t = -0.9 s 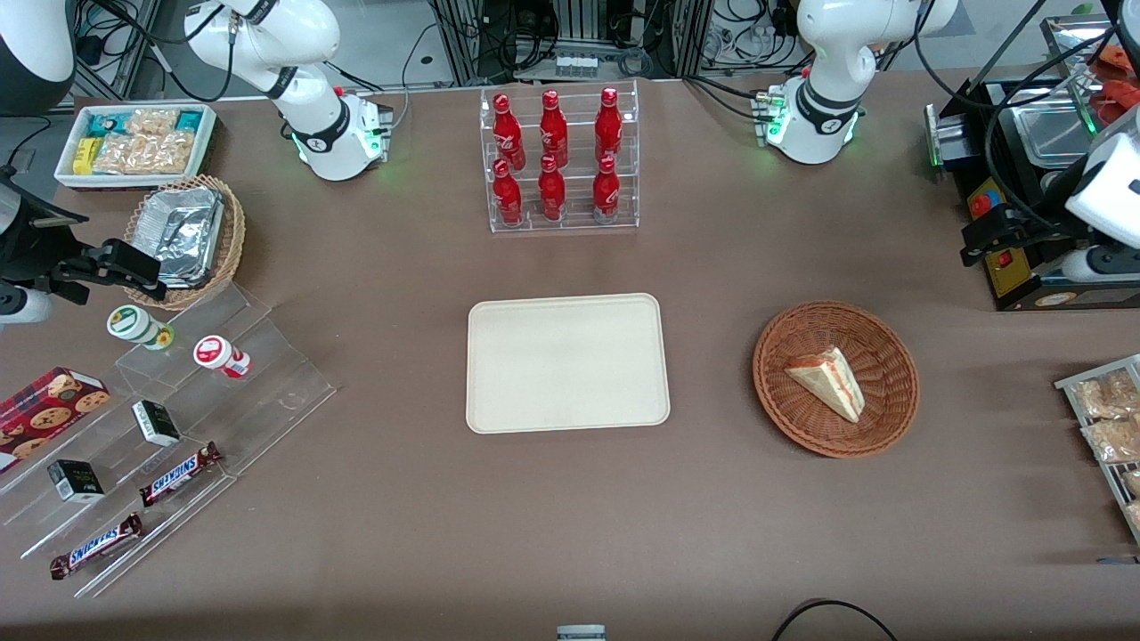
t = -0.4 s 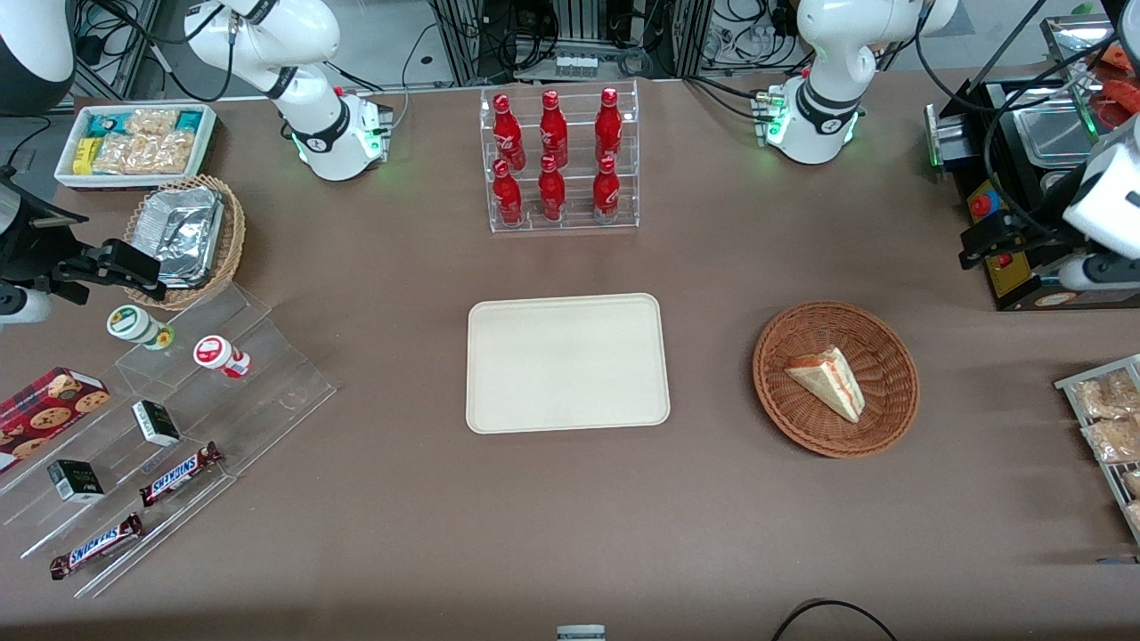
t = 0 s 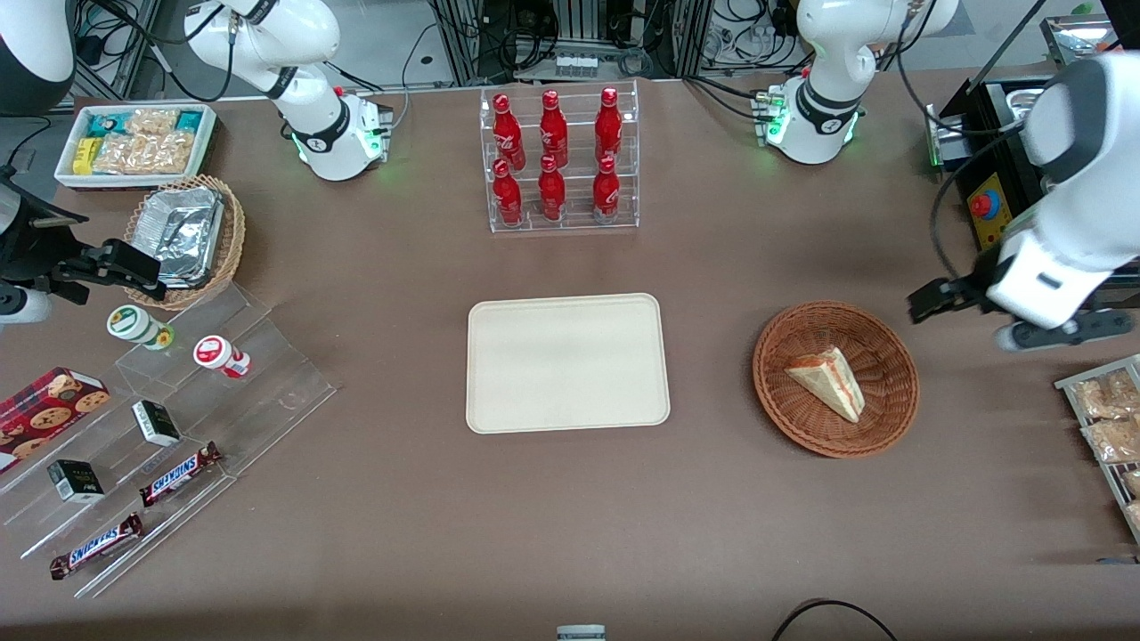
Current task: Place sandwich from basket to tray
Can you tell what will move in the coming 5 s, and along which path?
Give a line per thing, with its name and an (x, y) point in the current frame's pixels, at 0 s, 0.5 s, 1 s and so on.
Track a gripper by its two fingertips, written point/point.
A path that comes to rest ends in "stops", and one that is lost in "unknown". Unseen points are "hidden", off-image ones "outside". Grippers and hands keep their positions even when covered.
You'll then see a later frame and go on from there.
triangular sandwich: (828, 381) (828, 381) (828, 381) (828, 381) (828, 381) (828, 381) (834, 366) (761, 353) (662, 350) (600, 353) (568, 343)
gripper: (916, 317)/(979, 307) (858, 346)/(907, 326) (839, 358)/(879, 332) (816, 366)/(853, 340) (811, 375)/(848, 349) (815, 380)/(834, 366) (834, 362)/(848, 353) (746, 326)/(758, 322) (650, 322)/(661, 321) (591, 333)/(601, 332) (563, 325)/(573, 326)

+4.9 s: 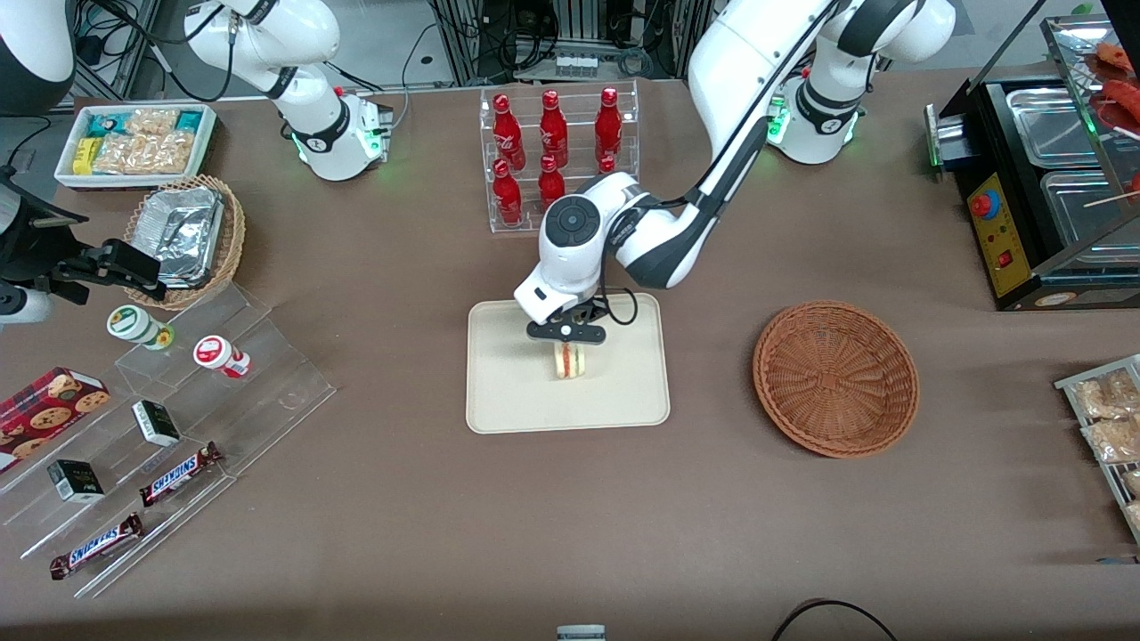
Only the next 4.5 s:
gripper: (565, 324)/(575, 324) (564, 332)/(574, 333) (555, 334)/(580, 337) (549, 330)/(601, 330) (631, 315)/(691, 302) (763, 314)/(829, 301) (876, 301)/(946, 291) (942, 281)/(1013, 271) (955, 277)/(1025, 266) (956, 263)/(1028, 256)

